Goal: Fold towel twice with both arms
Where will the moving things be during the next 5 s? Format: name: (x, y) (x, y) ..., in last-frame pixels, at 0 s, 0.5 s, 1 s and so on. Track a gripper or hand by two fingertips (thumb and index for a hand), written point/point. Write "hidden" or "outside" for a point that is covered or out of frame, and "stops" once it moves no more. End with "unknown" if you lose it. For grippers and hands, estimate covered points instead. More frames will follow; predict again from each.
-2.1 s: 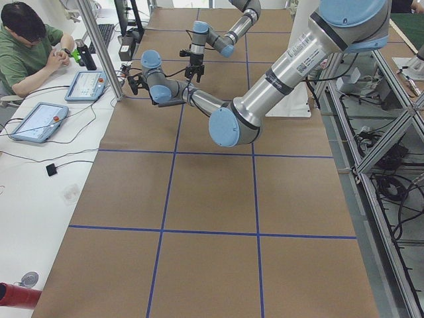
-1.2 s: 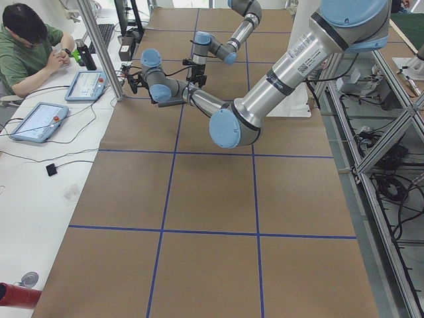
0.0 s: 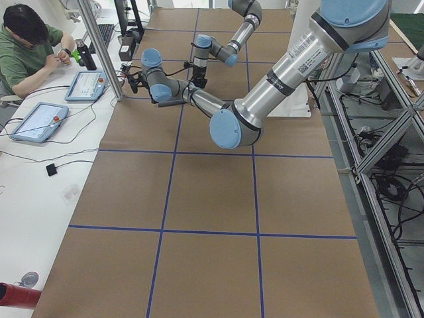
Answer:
gray towel: (179, 99) (179, 99) (179, 99) (179, 99) (179, 99) (189, 101) (199, 103) (205, 104) stops
robot's left gripper: (153, 102)/(148, 87) (154, 102)/(148, 87) (154, 102)/(148, 87) (154, 101)/(148, 87) (153, 101)/(147, 87) (153, 101)/(147, 87) (153, 101)/(147, 87) (153, 102)/(147, 87) (153, 102)/(147, 88) (155, 105)/(149, 91) (172, 109)/(166, 95)
robot's right gripper: (193, 96)/(198, 95) (193, 96)/(199, 95) (194, 97)/(199, 95) (196, 96)/(197, 96) (197, 96)/(197, 96) (203, 94)/(203, 94) (218, 97)/(218, 97) (225, 101)/(225, 101) (223, 102)/(224, 101) (209, 93)/(217, 93) (190, 70)/(200, 71)

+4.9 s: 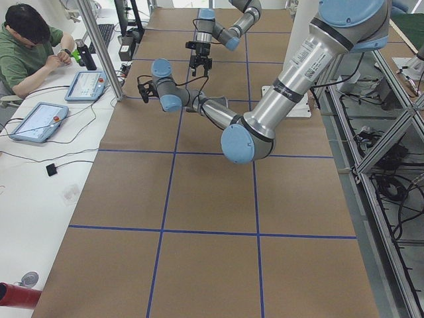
gray towel: (206, 105) (206, 105) (206, 105) (206, 105) (206, 105) (206, 105) (206, 105) (205, 105) (204, 105) (201, 105) (196, 104)
robot's left gripper: (168, 109)/(161, 95) (198, 106)/(190, 93) (223, 110)/(215, 98) (232, 113)/(225, 101) (232, 111)/(226, 101) (231, 109)/(226, 101) (230, 110)/(225, 102) (228, 108)/(226, 104) (224, 102)/(224, 102) (212, 99)/(212, 99) (200, 96)/(200, 96)
robot's right gripper: (192, 73)/(203, 74) (185, 57)/(193, 57) stops

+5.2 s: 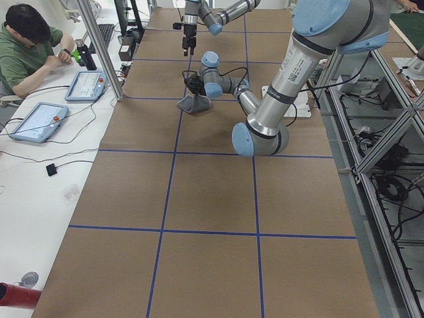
robot's left gripper: (197, 93)/(197, 93) (190, 89)/(190, 89) (185, 90)/(185, 89) (180, 94)/(180, 94) (180, 96)/(180, 95) (180, 99)/(172, 91) (176, 96)/(166, 84) (175, 93)/(165, 80) (171, 91)/(161, 77) stops
robot's right gripper: (186, 56)/(192, 55) (186, 56)/(192, 55) (187, 56)/(192, 55) (187, 57)/(192, 56) (187, 57)/(192, 56) (187, 57)/(192, 56) (181, 60)/(185, 58) (173, 66)/(174, 64) (174, 80)/(174, 78) (180, 91)/(178, 88) (181, 95)/(180, 91)

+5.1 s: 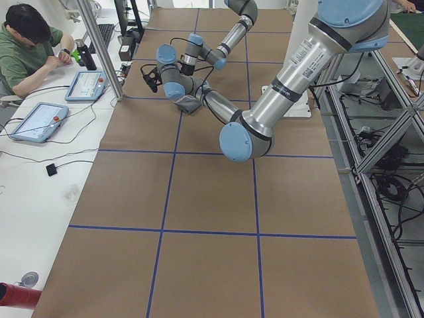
human hand on the left: (58, 56)/(62, 60) (58, 56)/(62, 60) (58, 56)/(62, 60) (58, 56)/(62, 60) (58, 56)/(62, 60) (59, 56)/(63, 60) (63, 61)/(67, 65) (67, 67)/(71, 70) (69, 71)/(74, 74) (69, 73)/(74, 76) (69, 74)/(74, 78)
human hand on the right: (58, 56)/(64, 62) (58, 56)/(65, 62) (58, 56)/(65, 62) (58, 56)/(65, 62) (58, 56)/(64, 62) (57, 55)/(62, 62) (55, 51)/(57, 54) (52, 47)/(51, 46) (47, 44)/(45, 39) (44, 53)/(44, 54) (43, 60)/(46, 66)
robot's left gripper: (171, 94)/(161, 81) (171, 94)/(161, 81) (171, 94)/(161, 81) (171, 95)/(161, 82) (172, 96)/(162, 83) (172, 96)/(162, 83) (172, 96)/(162, 83) (172, 96)/(162, 83) (172, 96)/(162, 82) (166, 111)/(161, 95) (151, 151)/(153, 133)
robot's right gripper: (182, 95)/(180, 92) (184, 98)/(183, 95) (184, 98)/(183, 96) (183, 97)/(183, 96) (181, 93)/(181, 93) (182, 91)/(182, 91) (186, 88)/(185, 88) (186, 88)/(185, 87) (183, 80)/(181, 77) (174, 62)/(174, 59) (171, 34)/(170, 28)

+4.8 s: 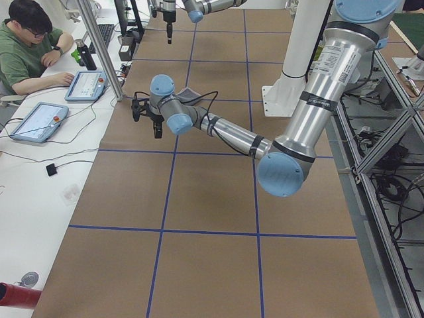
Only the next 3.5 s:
robot's left gripper: (157, 133)/(155, 116) (147, 173)/(155, 155) (165, 224)/(177, 203) (182, 236)/(191, 213) (171, 221)/(178, 199) (174, 223)/(181, 200) (182, 224)/(188, 200) (184, 224)/(190, 200)
robot's right gripper: (170, 45)/(170, 41) (176, 20)/(175, 14) (186, 12)/(185, 5) (196, 7)/(197, 2) (208, 5)/outside stops

